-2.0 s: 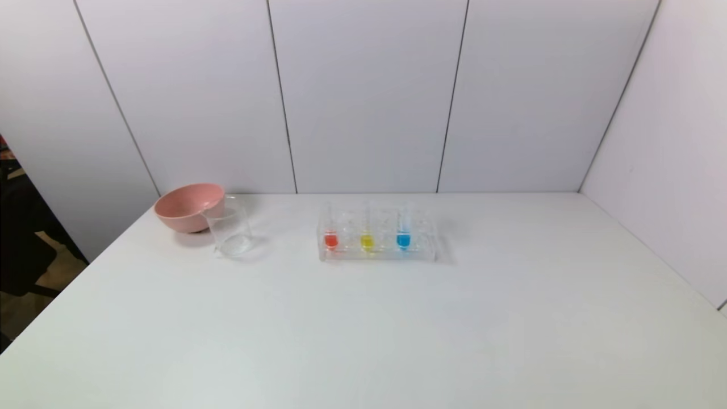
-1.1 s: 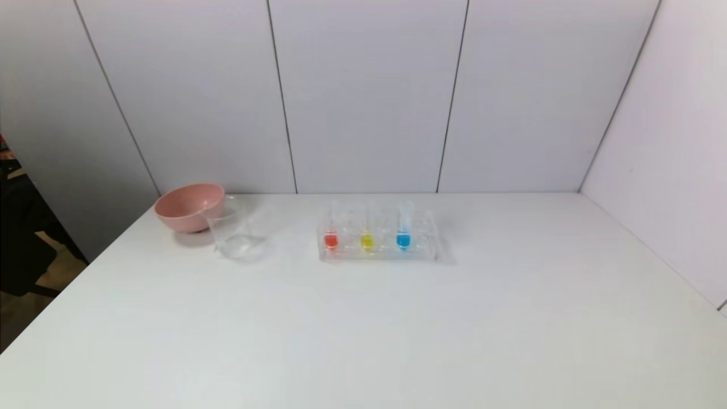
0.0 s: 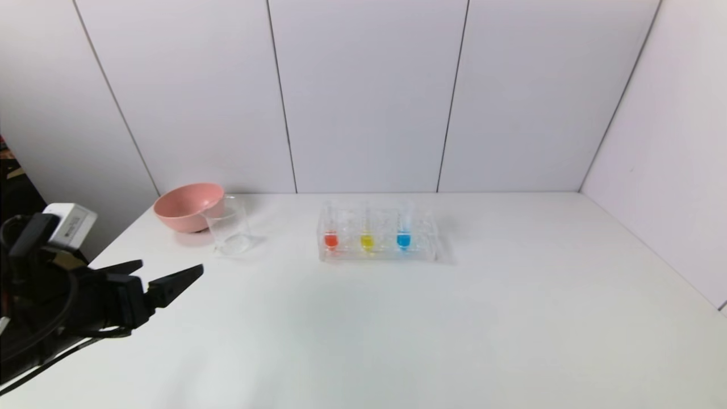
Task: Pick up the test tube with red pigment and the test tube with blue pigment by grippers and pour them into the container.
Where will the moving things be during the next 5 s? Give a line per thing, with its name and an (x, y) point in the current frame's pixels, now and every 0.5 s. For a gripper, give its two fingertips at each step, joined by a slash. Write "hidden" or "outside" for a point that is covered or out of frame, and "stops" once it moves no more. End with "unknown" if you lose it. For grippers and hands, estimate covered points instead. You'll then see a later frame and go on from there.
test tube with red pigment: (331, 227) (331, 227) (331, 227) (331, 227) hidden hidden hidden hidden hidden hidden (225, 185)
robot's left gripper: (143, 264)/(197, 268) (259, 223)/(304, 232) (280, 221)/(335, 224) (289, 223)/(343, 222) (302, 218)/(350, 216) (304, 216)/(348, 214) (322, 217)/(335, 217) (324, 211)/(335, 211) (323, 185)/(334, 185) (312, 179)/(324, 180) (214, 168)/(224, 169)

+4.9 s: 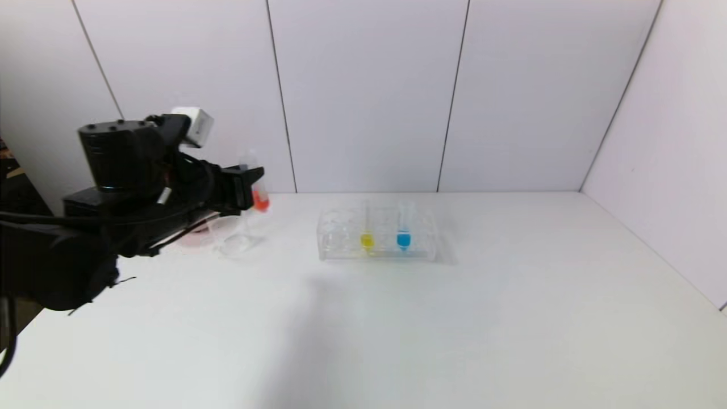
test tube with red pigment: (254, 182) (144, 192) (150, 199) (165, 205) (171, 208) (173, 208) (182, 198) (183, 199) (181, 201) (178, 205) (176, 205)
robot's left gripper: (245, 169)/(256, 170) (133, 178)/(140, 180) (131, 184)/(136, 187) (162, 180)/(168, 182) (173, 201)/(179, 205) (177, 195)/(182, 202) (193, 186)/(197, 193) (191, 188)/(194, 196) (194, 192)/(197, 201) (190, 197)/(192, 207) (186, 197)/(187, 207)

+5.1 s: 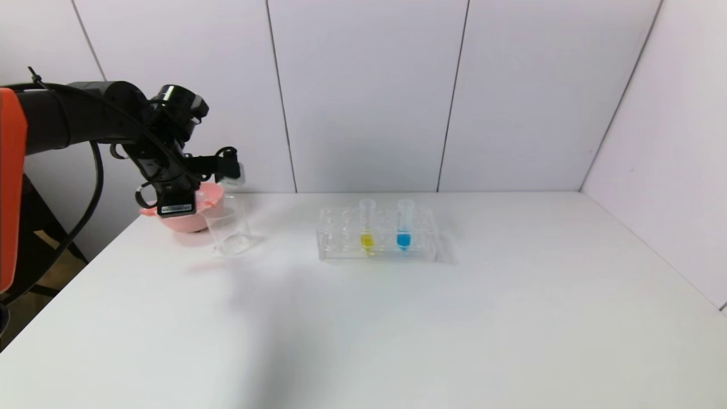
test tube with red pigment: (176, 204) (170, 202) (171, 201) (176, 197) (195, 188) (207, 184) (171, 186) (143, 172) (160, 171) (175, 180) (181, 195)
robot's left gripper: (186, 196)/(187, 206) (181, 196)/(181, 206) (184, 197)/(184, 207) (187, 194)/(186, 204) (204, 181)/(209, 190) (207, 166)/(217, 169) (165, 178)/(178, 179) (122, 162)/(136, 160) (156, 156)/(168, 154) (172, 167)/(182, 166) (164, 170)/(192, 167)

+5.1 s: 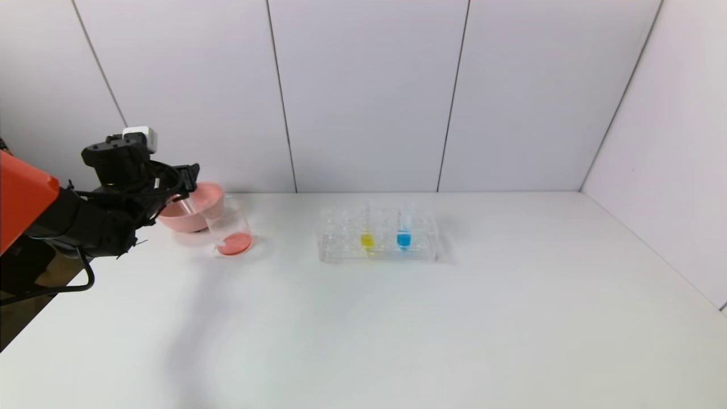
test tube with red pigment: (182, 198) (195, 207) stops
robot's left gripper: (162, 170)/(194, 166) (169, 171)/(213, 169) (233, 194)/(251, 215) (353, 245)/(394, 292) (394, 217)/(455, 233) (393, 226)/(447, 229) (392, 219)/(441, 220) (387, 208)/(432, 209) (384, 209)/(428, 210) (383, 208)/(427, 209) (396, 209)/(414, 209)

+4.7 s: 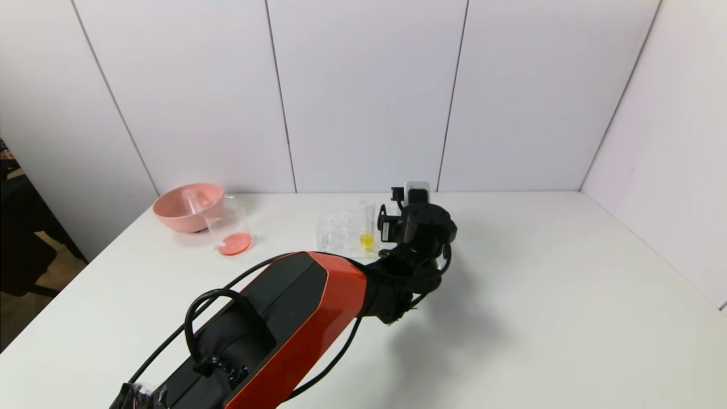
test tube with blue pigment: hidden hidden hidden hidden hidden (328, 221) (193, 232) (111, 234) (137, 215) (164, 197) (177, 187)
robot's left gripper: (386, 208)/(425, 209) (399, 209)/(411, 209) (399, 202)/(412, 202) (403, 179)/(417, 178) (401, 186)/(416, 186) (357, 204)/(371, 209) (212, 202)/(220, 209) (131, 220)/(135, 229) (144, 209)/(147, 216) (178, 182)/(181, 187) (205, 174)/(211, 178)

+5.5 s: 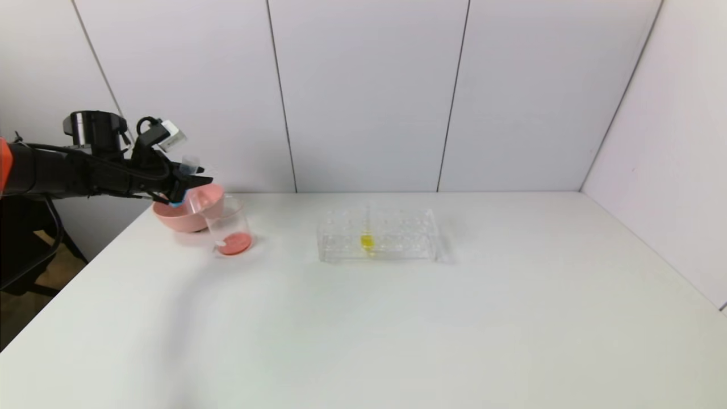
test tube with blue pigment: (183, 182) (181, 180) (177, 181) (175, 188) (177, 193) (179, 197) (179, 199) (177, 197) stops
robot's left gripper: (201, 172)/(208, 178) (204, 171)/(210, 180) (201, 173)/(205, 183) (196, 185)/(200, 195) (199, 191)/(203, 202) (200, 194)/(204, 205) (202, 195)/(205, 206) (199, 190)/(202, 202) (191, 192)/(194, 204) stops

